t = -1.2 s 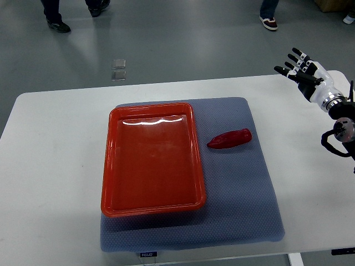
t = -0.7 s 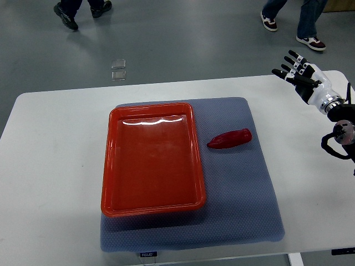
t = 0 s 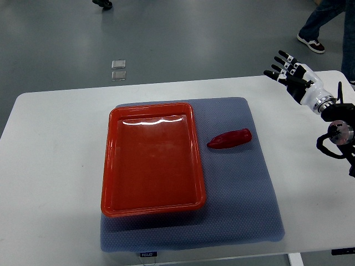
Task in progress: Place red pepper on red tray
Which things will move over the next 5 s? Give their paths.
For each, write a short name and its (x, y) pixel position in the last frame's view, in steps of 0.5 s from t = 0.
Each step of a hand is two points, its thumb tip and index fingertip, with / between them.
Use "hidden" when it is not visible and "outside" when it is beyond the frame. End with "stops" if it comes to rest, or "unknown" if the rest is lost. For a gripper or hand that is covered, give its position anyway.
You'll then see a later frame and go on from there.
red pepper: (230, 139) (230, 139) (230, 139) (230, 139) (230, 139) (230, 139) (231, 140) (231, 141) (230, 135) (214, 112) (175, 120)
white and black robot hand: (278, 80)/(265, 73) (282, 78)/(267, 70) (268, 74)/(275, 59) (262, 100)/(255, 78) (256, 126)/(234, 98) (251, 146)/(218, 116) (247, 147)/(221, 123) (242, 147)/(223, 130) (238, 141)/(223, 130) (223, 117)/(207, 106) (185, 125)/(168, 114)

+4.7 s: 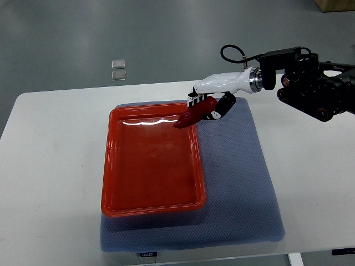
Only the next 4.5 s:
red pepper: (196, 112) (162, 125) (166, 121) (154, 138) (146, 153) (148, 157) (143, 160) (150, 166) stops
white and black robot hand: (205, 118)/(189, 106) (172, 130)/(155, 119) (174, 126)/(160, 115) (163, 142)/(147, 131) (156, 157)/(139, 146) (157, 161)/(140, 150) (160, 161)/(136, 151) (143, 138)/(119, 121) (194, 92)/(184, 69) (235, 75)/(241, 62)

